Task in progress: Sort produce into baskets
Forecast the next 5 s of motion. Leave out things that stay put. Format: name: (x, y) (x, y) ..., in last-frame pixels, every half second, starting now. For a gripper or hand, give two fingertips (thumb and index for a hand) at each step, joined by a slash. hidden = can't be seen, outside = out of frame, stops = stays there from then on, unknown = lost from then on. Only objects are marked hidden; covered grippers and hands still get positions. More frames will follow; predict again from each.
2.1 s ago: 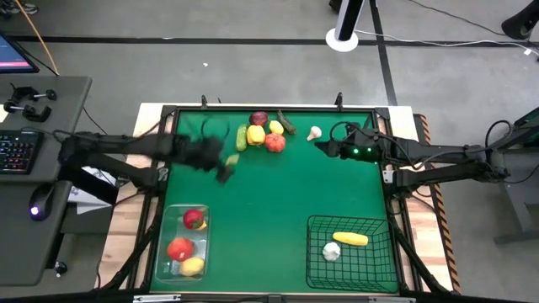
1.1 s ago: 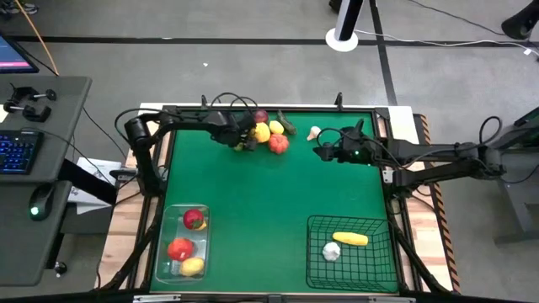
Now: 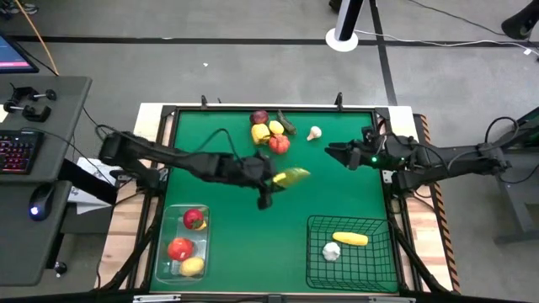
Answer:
light green cucumber: (291, 177) (327, 209) (330, 238) (333, 238) stops
small pinkish garlic bulb: (314, 133) (314, 133) (314, 133) (314, 133) (314, 133) (314, 133) (314, 133) (313, 136) (311, 142) (309, 147) (320, 202)
yellow corn cob: (350, 239) (350, 239) (352, 240) (360, 242) stops
large white garlic bulb: (331, 251) (331, 251) (333, 254) (340, 265) stops
robot's left gripper: (285, 179)/(286, 187) (326, 207)/(325, 217) (331, 223)/(327, 239) (292, 156)/(293, 171) (243, 132)/(249, 141) (238, 124)/(244, 136) (240, 127)/(244, 140) (240, 128)/(244, 141) (241, 130)/(244, 145) (241, 131)/(244, 144) (242, 130)/(245, 138)
robot's right gripper: (325, 149)/(328, 145) (326, 144)/(331, 140) (326, 143)/(330, 140) (320, 141)/(325, 140) (306, 131)/(319, 138) (311, 125)/(323, 136) (309, 128)/(322, 138) (313, 131)/(321, 138) (312, 134)/(316, 136) (310, 138)/(314, 138) (322, 205)/(324, 202)

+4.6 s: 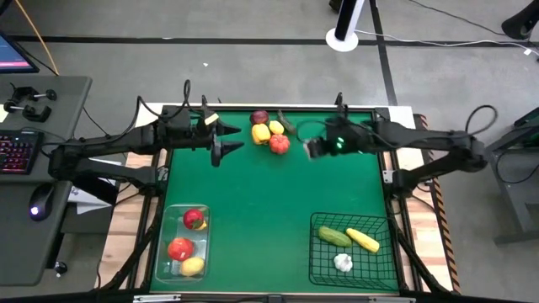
small pinkish garlic bulb: (309, 148) (323, 215) (329, 254) (322, 255) (324, 254) stops
yellow bell pepper: (260, 134) (260, 134) (260, 134) (260, 134) (260, 134) (260, 134) (262, 144) (274, 168) (278, 175) (275, 178) (270, 181)
robot's left gripper: (241, 130)/(244, 143) (243, 132)/(246, 139) (254, 136)/(258, 144) (248, 120)/(257, 128) (261, 119)/(266, 128) (262, 119)/(262, 119) (258, 130)/(258, 130) (259, 168)/(259, 168) (258, 176)/(258, 176) (232, 126)/(232, 126) (224, 124)/(224, 124)
robot's right gripper: (310, 146)/(314, 145) (327, 222)/(328, 218) (333, 257)/(336, 250) (313, 245)/(323, 234) (305, 232)/(317, 223) (307, 228)/(319, 219) (308, 225)/(321, 216) (308, 225)/(321, 216) (305, 219)/(317, 208) (282, 189)/(284, 171) (280, 184)/(278, 168)

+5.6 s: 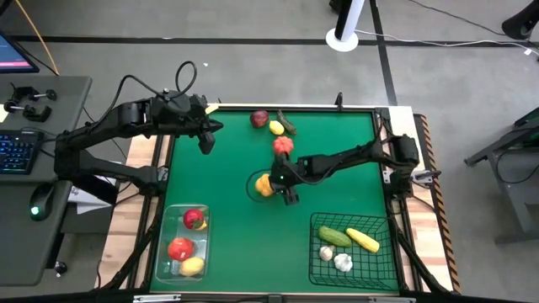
yellow bell pepper: (265, 185) (245, 193) (232, 194) (236, 190) (242, 190) (261, 195) (277, 199) (284, 203) (284, 203) (284, 203) (289, 207)
robot's left gripper: (223, 125)/(223, 125) (229, 136)/(229, 136) (231, 165)/(231, 167) (223, 178)/(223, 187) (224, 187)/(224, 187) (253, 190)/(253, 190) (269, 197)/(269, 197) (268, 190)/(268, 190) (255, 164)/(255, 164) (253, 159)/(253, 159) (253, 159)/(253, 159)
robot's right gripper: (276, 189)/(274, 178) (282, 187)/(282, 186) (294, 187)/(296, 182) (294, 195)/(302, 179) (297, 195)/(306, 180) (300, 193)/(307, 177) (297, 191)/(307, 175) (290, 193)/(298, 177) (284, 211)/(289, 191) (283, 208)/(287, 187) (281, 212)/(284, 193)

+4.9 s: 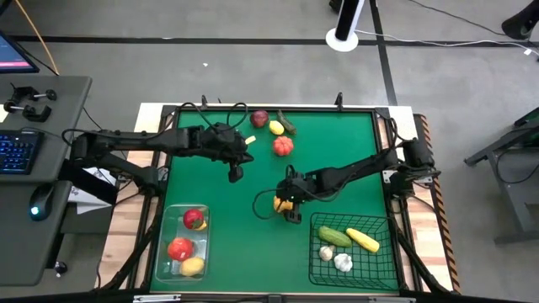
yellow bell pepper: (284, 203) (307, 223) (331, 244) (344, 255) (340, 250) (340, 248) (346, 252) stops
human hand on the left: outside outside outside outside outside outside outside (229, 296)/(225, 290) (247, 281)/(226, 278) (257, 275)/(227, 273) (255, 281)/(227, 277)
robot's left gripper: (253, 159)/(253, 159) (258, 149)/(258, 149) (258, 134)/(258, 134) (258, 129)/(258, 129) (258, 129)/(258, 129) (257, 126)/(257, 126) (267, 97)/(269, 101) (272, 115)/(279, 122) (279, 119)/(275, 130) (277, 124)/(272, 135) (273, 128)/(271, 134)
robot's right gripper: (280, 212)/(283, 192) (286, 202)/(288, 188) (330, 233)/(335, 218) (343, 260)/(352, 247) (339, 256)/(348, 243) (333, 250)/(347, 235) (319, 229)/(334, 219) (307, 203)/(323, 195) (307, 202)/(323, 194) stops

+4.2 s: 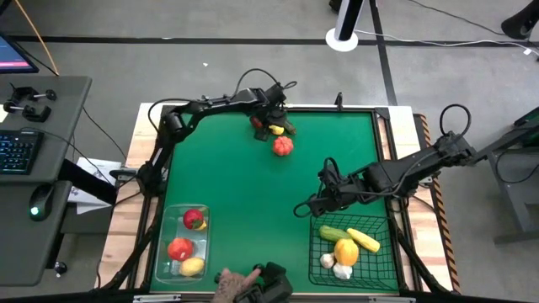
yellow lemon: (276, 127) (276, 127) (261, 147) (236, 179) (211, 211) (194, 244) (201, 237) stops
robot's left gripper: (277, 120)/(273, 131) (277, 126)/(274, 135) (265, 122)/(264, 127) (242, 140)/(243, 146) (201, 213)/(203, 220) (181, 247)/(190, 257) (192, 225)/(203, 235) (207, 163)/(217, 173) (211, 126)/(218, 138) (209, 120)/(216, 132) (210, 118)/(218, 131)
robot's right gripper: (307, 202)/(323, 193) (306, 200)/(322, 191) (307, 201)/(321, 189) (310, 195)/(323, 180) (310, 205)/(321, 187) (300, 215)/(310, 199) (285, 213)/(292, 195) (284, 128)/(299, 126) (280, 122)/(297, 120) (280, 126)/(295, 123) (277, 120)/(289, 117)

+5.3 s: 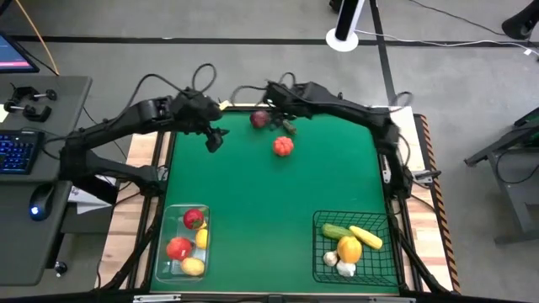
ribbed red tomato: (283, 146) (283, 146) (283, 146) (283, 146) (283, 146) (283, 148) (286, 158) (287, 165) stops
dark green chili pepper: (286, 123) hidden hidden hidden hidden hidden hidden hidden (286, 138) stops
robot's left gripper: (221, 118)/(228, 130) (267, 111)/(273, 120) (298, 127)/(298, 127) (298, 127)/(298, 127) (292, 125)/(292, 125) (296, 131)/(296, 131) (310, 158)/(310, 158) (294, 122)/(294, 122) (276, 127)/(278, 131) (278, 134)/(281, 147) (277, 131)/(282, 144)
robot's right gripper: (275, 116)/(288, 109) (325, 136)/(333, 134) (338, 150)/(339, 150) (338, 151)/(338, 151) (336, 154)/(336, 154) (336, 155)/(336, 155) (336, 153)/(336, 153) (341, 143)/(341, 143) (337, 141)/(337, 141) (334, 141)/(334, 141) (332, 140)/(332, 140)

